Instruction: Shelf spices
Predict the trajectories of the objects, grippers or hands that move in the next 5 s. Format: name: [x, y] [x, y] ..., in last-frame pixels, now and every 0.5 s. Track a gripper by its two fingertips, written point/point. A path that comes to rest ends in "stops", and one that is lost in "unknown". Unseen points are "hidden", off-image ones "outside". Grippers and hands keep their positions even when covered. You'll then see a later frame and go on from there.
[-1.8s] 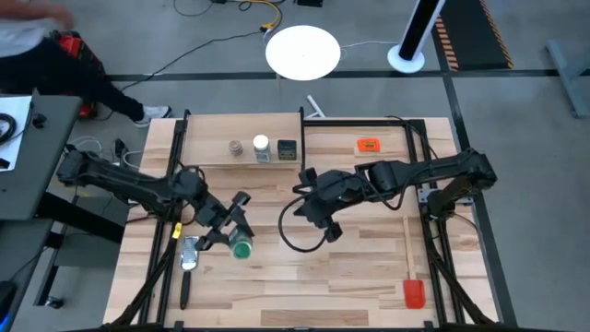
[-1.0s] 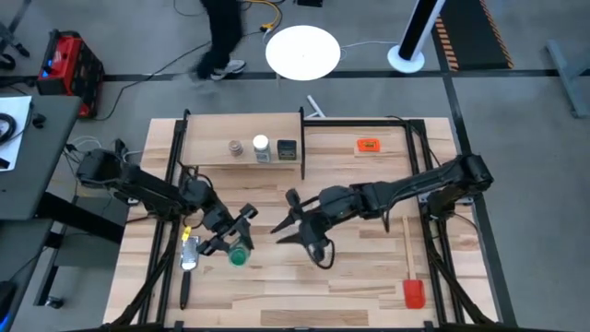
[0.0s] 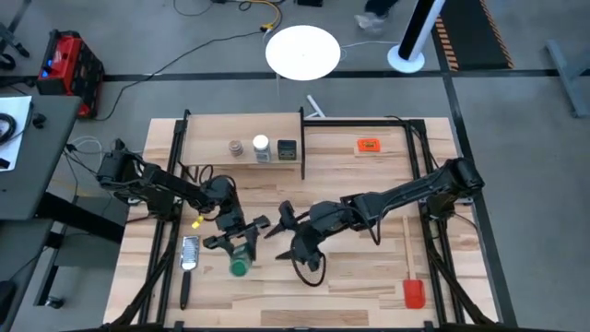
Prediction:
green-lidded spice jar: [241, 260] [253, 263] [271, 252] [279, 244] [282, 238] [283, 233] [283, 230] [283, 230] [284, 229] stops
robot's left gripper: [252, 261]/[239, 266] [260, 263]/[248, 269] [278, 250]/[270, 259] [281, 240]/[275, 249] [289, 233]/[284, 243] [291, 230]/[287, 242] [289, 221]/[287, 233] [288, 221]/[287, 233] [288, 222]/[286, 235] [288, 222]/[287, 235] [291, 217]/[289, 232]
robot's right gripper: [276, 257]/[265, 238] [284, 254]/[274, 235] [298, 253]/[289, 234] [296, 243]/[287, 225] [302, 242]/[296, 222] [312, 228]/[307, 206] [293, 236]/[291, 213] [275, 237]/[274, 213] [273, 232]/[273, 209] [274, 231]/[274, 215] [275, 226]/[277, 211]

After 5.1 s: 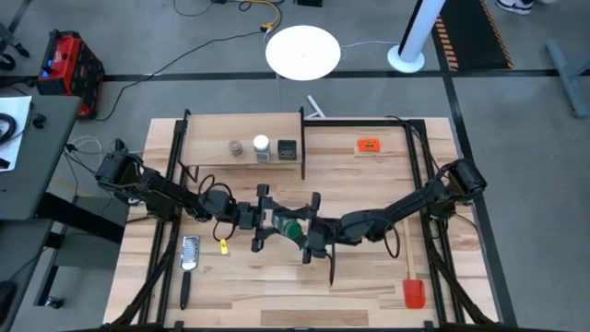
green-lidded spice jar: [288, 226] [288, 226] [289, 224] [298, 212] [308, 200] [311, 190] [312, 186] stops
robot's left gripper: [292, 215]/[290, 231] [292, 216]/[290, 232] [295, 213]/[293, 232] [296, 211]/[294, 232] [296, 213]/[294, 234] [295, 194]/[300, 214] [305, 187]/[313, 207] [301, 176]/[312, 194] [305, 179]/[315, 197] stops
robot's right gripper: [277, 225]/[279, 210] [278, 227]/[281, 212] [278, 224]/[281, 210] [285, 220]/[289, 207] [298, 201]/[304, 190] [304, 191]/[309, 181] stops

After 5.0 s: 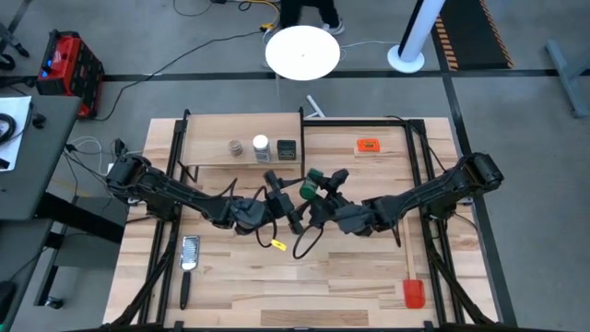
robot's left gripper: [307, 179]/[315, 196] [308, 181]/[314, 193] [305, 189]/[310, 198] [302, 183]/[311, 197] [306, 179]/[315, 194] [306, 173]/[314, 188] [299, 170]/[309, 183] [302, 176]/[311, 189] [300, 177]/[310, 193] [305, 180]/[314, 196] [311, 179]/[320, 194]

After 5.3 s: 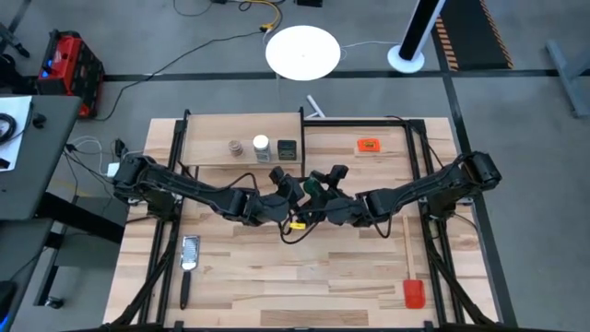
green-lidded spice jar: [313, 185] [313, 187] [311, 193] hidden hidden hidden hidden [312, 218] [310, 219] [307, 222] [305, 225]
robot's left gripper: [310, 179]/[319, 193] [313, 185]/[317, 192] [312, 189]/[314, 195] [305, 197]/[308, 205] [303, 196]/[306, 204] [301, 195]/[304, 202] [301, 194]/[304, 201] [299, 202]/[301, 209] [295, 204]/[297, 212] [296, 202]/[299, 209] [296, 208]/[298, 216]
robot's right gripper: [305, 185]/[310, 173] [305, 187]/[310, 175] [303, 194]/[307, 181] [309, 216]/[313, 203] [308, 217]/[312, 206] [304, 221]/[311, 202] [306, 225]/[310, 206] [315, 217]/[320, 197] [327, 203]/[327, 202] [318, 212]/[318, 212] [317, 220]/[317, 220]

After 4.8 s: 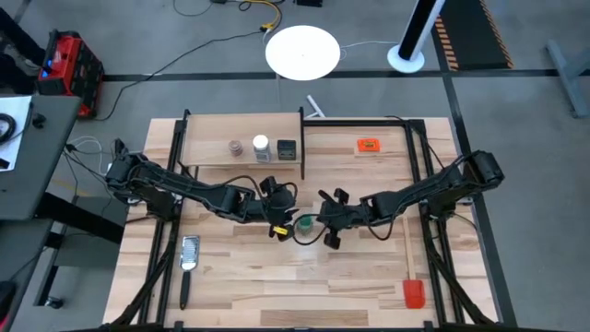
robot's left gripper: [296, 202]/[298, 209] [296, 217]/[297, 229] [302, 209]/[307, 225] [305, 210]/[309, 226] [303, 207]/[309, 222] [307, 210]/[315, 224] [301, 206]/[310, 218] [297, 209]/[306, 222] [305, 212]/[313, 225] [304, 211]/[313, 223] [299, 210]/[307, 223]
robot's right gripper: [318, 220]/[318, 219] [319, 219]/[319, 219] [328, 218]/[328, 218] [329, 218]/[329, 218] [330, 218]/[330, 218] [333, 218]/[333, 217] [343, 216]/[343, 215] [358, 210]/[358, 210] [367, 207]/[367, 207] [369, 206]/[369, 206] [348, 219]/[348, 219]

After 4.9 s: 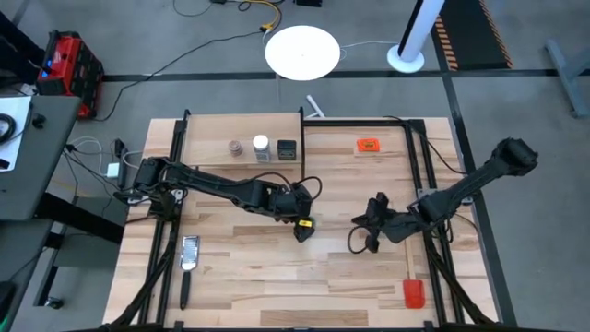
robot's left gripper: [302, 210]/[310, 223] [298, 209]/[306, 223] [295, 212]/[302, 226] [289, 220]/[294, 234] [292, 217]/[297, 232] [298, 222]/[302, 237] [303, 225]/[305, 242] [304, 218]/[309, 237] stops
robot's right gripper: [353, 220]/[353, 220] [332, 213]/[332, 213] [310, 225]/[310, 225] [313, 230]/[313, 230] [314, 231]/[314, 231] [316, 230]/[316, 230] [342, 217]/[342, 217] [355, 209]/[355, 209] stops

